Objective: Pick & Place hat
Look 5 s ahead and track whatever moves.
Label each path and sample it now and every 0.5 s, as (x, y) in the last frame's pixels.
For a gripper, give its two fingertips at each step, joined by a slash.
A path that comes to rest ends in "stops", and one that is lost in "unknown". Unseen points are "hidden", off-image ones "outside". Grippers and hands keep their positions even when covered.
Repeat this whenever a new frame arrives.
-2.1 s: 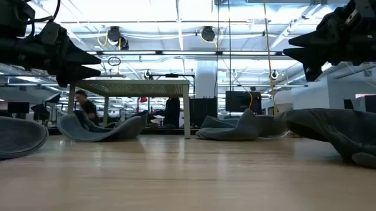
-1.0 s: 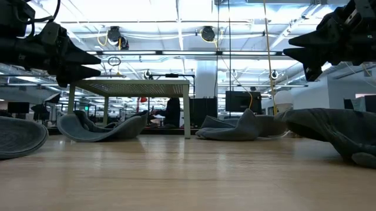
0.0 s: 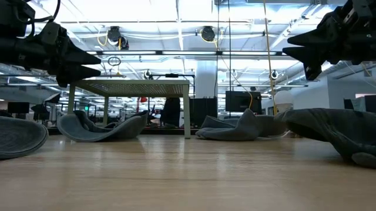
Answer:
robot's right gripper: (288, 45)/(283, 54) (282, 61)/(280, 67) (287, 57)/(288, 63) (308, 48)/(312, 52) (304, 31)/(309, 35) (303, 33)/(308, 37) (300, 30)/(315, 35) (309, 22)/(333, 22) outside outside outside

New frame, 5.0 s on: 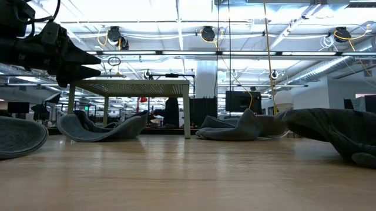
dark gray baseball cap: (345, 135) (345, 135) (345, 135) (345, 135) (345, 135) (345, 135) (344, 134) (341, 134) (326, 98) (296, 35) (270, 12)

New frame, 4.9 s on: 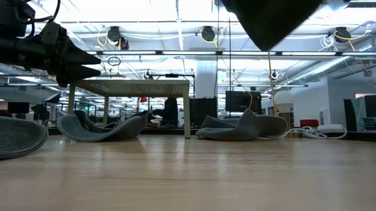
dark gray baseball cap: (271, 12) (261, 11) (252, 14) (234, 6) hidden hidden hidden hidden hidden hidden hidden
robot's left gripper: (102, 73)/(101, 62) (102, 73)/(101, 62) (102, 72)/(102, 58) (103, 54)/(100, 37) (97, 11)/outside outside outside outside outside outside outside

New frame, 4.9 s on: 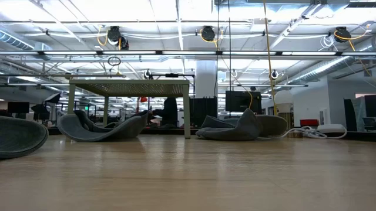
dark gray baseball cap: hidden hidden hidden hidden hidden hidden (160, 7) (158, 29) (149, 60) (139, 70) (136, 70)
robot's left gripper: outside outside outside outside outside outside outside (137, 23)/(137, 23) (132, 48)/(132, 48) (122, 63)/(123, 62) (116, 67)/(120, 63)

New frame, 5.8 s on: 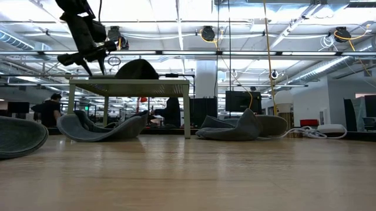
robot's left gripper: (94, 78)/(104, 74) (100, 65)/(109, 61) (115, 61)/(124, 56) (130, 50)/(139, 47) (150, 57)/(159, 55) (157, 64)/(166, 64) (166, 61)/(171, 62) (158, 71)/(162, 73) (151, 71)/(154, 75) (150, 68)/(150, 68) (146, 67)/(146, 67)

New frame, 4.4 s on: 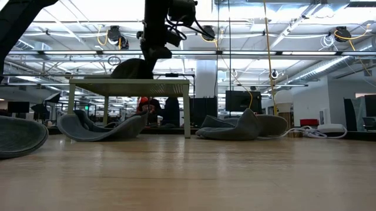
dark gray baseball cap: (127, 70) (125, 69) (124, 69) (119, 70) stops
robot's left gripper: (149, 71)/(149, 71) (146, 67)/(146, 67) (146, 67)/(146, 68) (142, 72)/(142, 72) (141, 73)/(143, 75) (145, 66)/(151, 69) (170, 52)/(179, 49) (185, 27)/(193, 17) outside outside outside

